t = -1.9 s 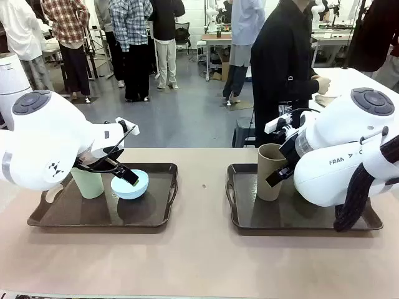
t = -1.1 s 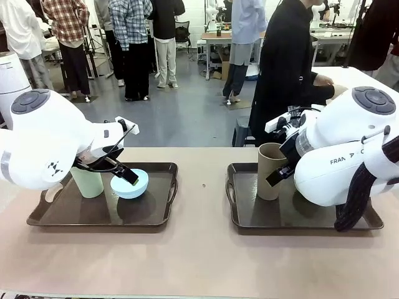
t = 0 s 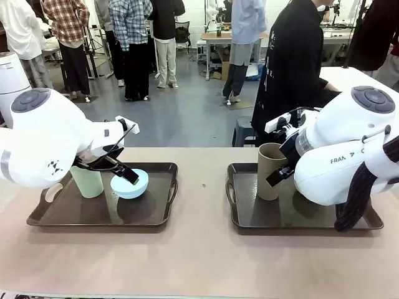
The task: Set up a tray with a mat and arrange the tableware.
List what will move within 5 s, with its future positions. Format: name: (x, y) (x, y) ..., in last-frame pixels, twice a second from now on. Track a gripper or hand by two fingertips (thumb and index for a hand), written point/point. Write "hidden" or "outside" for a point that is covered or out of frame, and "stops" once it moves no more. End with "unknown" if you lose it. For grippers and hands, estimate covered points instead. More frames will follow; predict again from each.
beige cloth mat: hidden (340, 88) (343, 79) (336, 75) (324, 80) (302, 89) (277, 100) (278, 116) (289, 126) (294, 131) (293, 131)
hand on the left: outside (348, 87)/(351, 92) (354, 69)/(358, 73) (343, 64)/(348, 67) (319, 73)/(323, 78) (289, 83)/(293, 90) (261, 92)/(258, 100) (260, 108)/(256, 114) (270, 117)/(265, 122) (274, 121)/(269, 127) (272, 121)/(266, 127)
hand on the right: (336, 89)/(339, 93) (340, 82)/(340, 86) (339, 67)/(341, 71) (332, 62)/(334, 66) (323, 67)/(323, 73) (304, 81)/(309, 87) (286, 95)/(289, 100) (290, 108)/(295, 113) (301, 118)/(306, 123) (305, 122)/(310, 127) (304, 121)/(310, 126)
robot's left gripper: (135, 182)/(116, 169) (116, 185)/(87, 173) (100, 194)/(68, 184) (79, 99)/(63, 125) (60, 90)/(51, 123) outside/(10, 140) outside/(12, 138) stops
robot's right gripper: (291, 169)/(270, 183) (323, 176)/(291, 194) (336, 197)/(301, 214) (352, 169)/(339, 150) (379, 168)/(376, 137) outside stops

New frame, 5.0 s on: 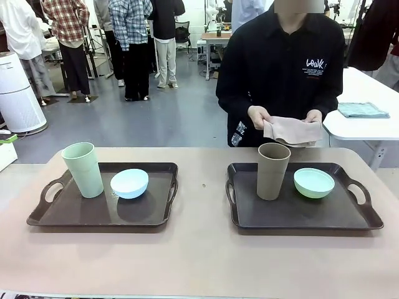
beige cloth mat: (293, 131) (291, 130) (284, 126) (278, 118) (275, 111) (273, 109) (271, 111) (272, 117) (273, 121) stops
hand on the left: (272, 121)/(266, 127) (270, 119)/(265, 126) (263, 113)/(259, 120) (263, 99)/(260, 107) (273, 83)/(274, 90) (278, 82)/(280, 88) (278, 83)/(280, 90) (279, 86)/(281, 93) (274, 89)/(276, 96) (259, 92)/(261, 98) (244, 95)/(246, 100)
hand on the right: (304, 121)/(310, 126) (302, 118)/(308, 122) (294, 115)/(299, 120) (288, 114)/(292, 124) (292, 101)/(293, 114) (293, 85)/(292, 92) (290, 83)/(288, 90) (285, 85)/(286, 91) (286, 87)/(289, 92) (298, 89)/(301, 93) (309, 90)/(314, 93)
robot's left gripper: outside/(13, 137) outside/(13, 137) outside/(14, 137) (104, 76)/(98, 103) (146, 100)/(134, 106) (160, 121)/(151, 121) (207, 158)/(207, 145) (215, 155)/(215, 141) (223, 171)/(226, 154) (236, 170)/(234, 153) (251, 173)/(250, 156)
robot's right gripper: outside outside outside outside/(391, 101) outside/(377, 131) (391, 144)/(362, 130) (354, 153)/(325, 145) (352, 155)/(323, 148) (344, 161)/(316, 155) (342, 166)/(314, 163) (344, 166)/(316, 162)

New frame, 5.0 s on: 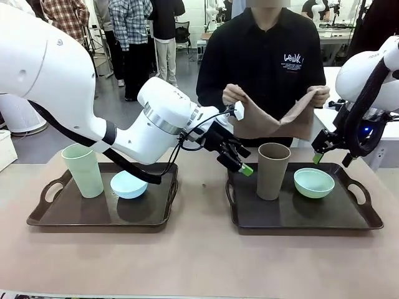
brown cup: (272, 171) (272, 171) (273, 171) (274, 172) (275, 171) (276, 171) (276, 171) (276, 166) (278, 145) (277, 145) (279, 143)
light green bowl: (314, 183) (314, 183) (314, 183) (314, 183) (314, 183) (314, 183) (314, 181) (315, 173) (326, 152) (331, 151) (329, 150)
beige cloth mat: (274, 123) (266, 118) (260, 116) (258, 115) (268, 114) (259, 112) (258, 112) (256, 119) (261, 122) (276, 121) (287, 128)
hand on the left: (244, 95)/(246, 100) (244, 69)/(244, 74) (257, 60)/(255, 67) (272, 66)/(269, 73) (258, 76)/(257, 82) (257, 66)/(257, 71) (264, 67)/(261, 73) (259, 76)/(257, 81) (257, 86)/(256, 92) outside outside
hand on the right: (309, 90)/(314, 93) (311, 105)/(313, 110) (296, 91)/(295, 97) (276, 66)/(271, 71) (287, 67)/(282, 72) (293, 80)/(288, 83) (267, 67)/(265, 73) (264, 77)/(261, 82) (272, 81)/(265, 89) (307, 82)/(303, 90) (351, 103)/(349, 110)
robot's left gripper: (251, 173)/(250, 156) (252, 171)/(250, 155) (261, 179)/(259, 163) (264, 181)/(263, 163) (271, 182)/(270, 165) (274, 182)/(273, 166) (275, 177)/(275, 174) (274, 180)/(274, 165) (276, 152)/(275, 135) (273, 159)/(273, 142) (277, 155)/(276, 138)
robot's right gripper: (344, 166)/(316, 162) (344, 169)/(317, 166) (349, 169)/(321, 169) (346, 175)/(319, 175) (339, 182)/(319, 183) (333, 187)/(324, 187) (329, 183)/(328, 183) (328, 176)/(327, 176) (347, 149)/(345, 149) (345, 154)/(343, 154) (344, 152)/(343, 152)

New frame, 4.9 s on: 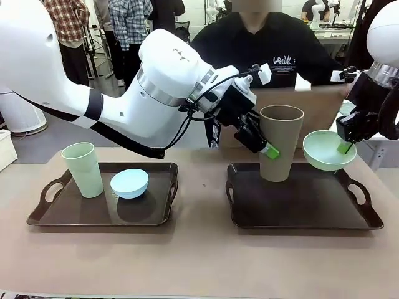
brown cup: (279, 143) (279, 143) (279, 143) (279, 143) (279, 143) (279, 143) (278, 153) (275, 174) (273, 172) stops
light green bowl: (329, 150) (329, 150) (329, 149) (329, 149) (329, 149) (330, 150) (329, 160) (328, 178) (327, 177) (326, 176) (323, 181)
beige cloth mat: (284, 120) (298, 162) (306, 196) (307, 208) stops
hand on the left: outside (239, 188)/(239, 196) (244, 195)/(239, 213) (236, 178)/(229, 193) (230, 160)/(223, 169) (233, 149)/(226, 156) (242, 122)/(239, 126) (256, 110)/(254, 115) (266, 110)/(263, 115) (276, 110)/(272, 115) (302, 103)/(300, 108)
hand on the right: (345, 89)/(343, 96) (375, 158)/(375, 164) (389, 198)/(395, 204) (366, 184)/(374, 191) outside outside outside (291, 111)/(293, 116) (295, 107)/(298, 112) (299, 104)/(303, 108) (313, 96)/(316, 100)
robot's left gripper: (276, 155)/(276, 138) (276, 155)/(276, 138) (276, 155)/(276, 138) (276, 155)/(276, 138) (276, 155)/(276, 138) (276, 155)/(276, 138) (275, 161)/(274, 144) (273, 186)/(272, 168) (274, 176)/(272, 158) (267, 180)/(265, 162) (269, 183)/(269, 164)
robot's right gripper: (344, 152)/(343, 152) (344, 152)/(343, 152) (344, 152)/(343, 152) (344, 152)/(343, 152) (344, 152)/(343, 152) (344, 152)/(343, 152) (345, 161)/(344, 161) (344, 177)/(343, 177) (343, 175)/(342, 175) (340, 178)/(339, 178) (335, 183)/(334, 183)

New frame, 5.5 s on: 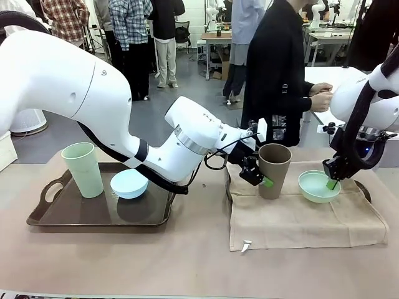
blue cloth mat: hidden hidden hidden (360, 108) (356, 97) (349, 82) (337, 86) (337, 92) (297, 100) (246, 102) (223, 102)
hand on the left: (332, 94)/(333, 100) outside outside (374, 106)/(375, 113) (371, 97)/(373, 104) (364, 85)/(366, 91) (351, 82)/(348, 90) (337, 88)/(334, 95) (286, 92)/(280, 99) (233, 92)/(228, 98) (212, 91)/(211, 97)
hand on the right: (330, 86)/(332, 90) (332, 88)/(328, 92) (337, 91)/(339, 96) (349, 92)/(350, 97) (353, 84)/(351, 89) (350, 73)/(344, 78) (340, 77)/(337, 82) (342, 83)/(337, 87) (310, 91)/(312, 97) (265, 95)/(267, 103) (237, 97)/(237, 106)
robot's left gripper: (271, 184)/(271, 166) (271, 186)/(270, 165) (261, 188)/(256, 171) (242, 185)/(233, 173) (188, 164)/(170, 151) (183, 158)/(162, 144) (184, 159)/(164, 145) (132, 122)/(108, 122) (128, 109)/(107, 116) (90, 71)/(100, 104) (87, 75)/(100, 111)
robot's right gripper: (334, 188)/(329, 188) (337, 190)/(326, 190) (347, 174)/(324, 176) (377, 170)/(348, 173) outside/(368, 154) (398, 147)/(366, 153) outside/(367, 152) outside/(379, 128) outside/(380, 112) (385, 104)/outside (378, 108)/outside

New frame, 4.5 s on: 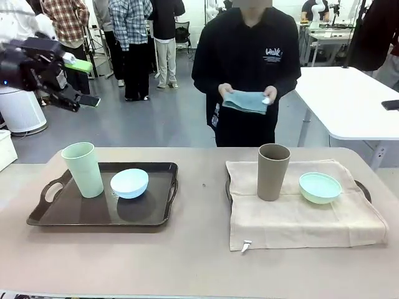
blue cloth mat: (246, 102) (223, 102) (199, 101) (169, 98) (145, 99) (132, 107) (123, 116) (113, 121) (109, 121) (114, 120) (121, 118)
hand on the left: (233, 92)/(228, 98) (212, 91)/(211, 97) (191, 89)/(195, 95) (162, 86)/(167, 91) (137, 88)/(143, 92) (122, 95)/(127, 100) (109, 104)/(113, 109) (97, 109)/(100, 114) (92, 110)/(96, 116) (98, 109)/(101, 115) (105, 108)/(108, 114)
hand on the right: (265, 95)/(267, 103) (237, 97)/(237, 106) (208, 99)/(207, 109) (177, 97)/(175, 105) (155, 97)/(155, 106) (147, 104)/(148, 113) (142, 112)/(145, 122) (133, 115)/(137, 124) (130, 116)/(134, 125) (135, 112)/(139, 123) (141, 108)/(145, 120)
robot's left gripper: (90, 71)/(100, 104) (87, 75)/(100, 111) (47, 83)/(55, 120) (36, 88)/(43, 127) stops
robot's right gripper: (385, 104)/outside (378, 108)/outside (388, 137)/outside (394, 140)/outside stops

